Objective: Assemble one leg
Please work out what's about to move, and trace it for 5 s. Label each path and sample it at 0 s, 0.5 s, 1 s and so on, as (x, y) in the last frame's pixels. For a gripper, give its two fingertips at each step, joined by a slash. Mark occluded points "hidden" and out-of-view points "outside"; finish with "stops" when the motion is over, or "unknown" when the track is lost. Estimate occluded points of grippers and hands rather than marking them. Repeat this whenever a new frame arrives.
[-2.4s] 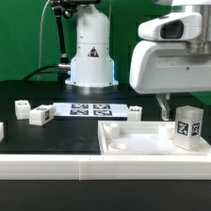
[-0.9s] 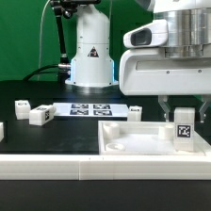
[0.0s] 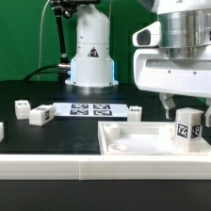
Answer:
gripper: (177, 119)/(203, 124) (168, 118)/(209, 120) (171, 120)/(209, 117) (177, 121)/(198, 119) (177, 121)/(194, 119) (176, 120)/(195, 121) (180, 119)/(195, 122) (172, 118)/(206, 124) (171, 116)/outside (174, 120)/outside (173, 122)/(205, 117)

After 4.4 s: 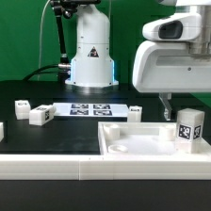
white table leg with markers: (190, 131) (190, 131) (190, 131) (188, 131) (183, 130) (177, 130) (175, 130) (174, 130) (174, 130) (173, 130) (166, 129)
white square tabletop: (150, 141) (150, 141) (150, 141) (149, 140) (145, 139) (142, 138) (140, 139) (140, 139) (140, 139) (139, 138) (134, 137)
gripper: (175, 120)/outside (173, 122)/(206, 117) (182, 120)/(197, 118) (179, 120)/(197, 119) (176, 118)/(195, 120) (167, 116)/(184, 120) (152, 114)/(191, 122) (151, 116)/(192, 120) (154, 119)/(189, 117) (163, 120)/(187, 116) (163, 119)/(179, 117)

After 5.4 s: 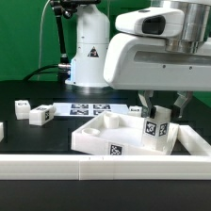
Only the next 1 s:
gripper: (152, 117)/(171, 117) (146, 117)/(175, 117) (142, 117)/(178, 117)

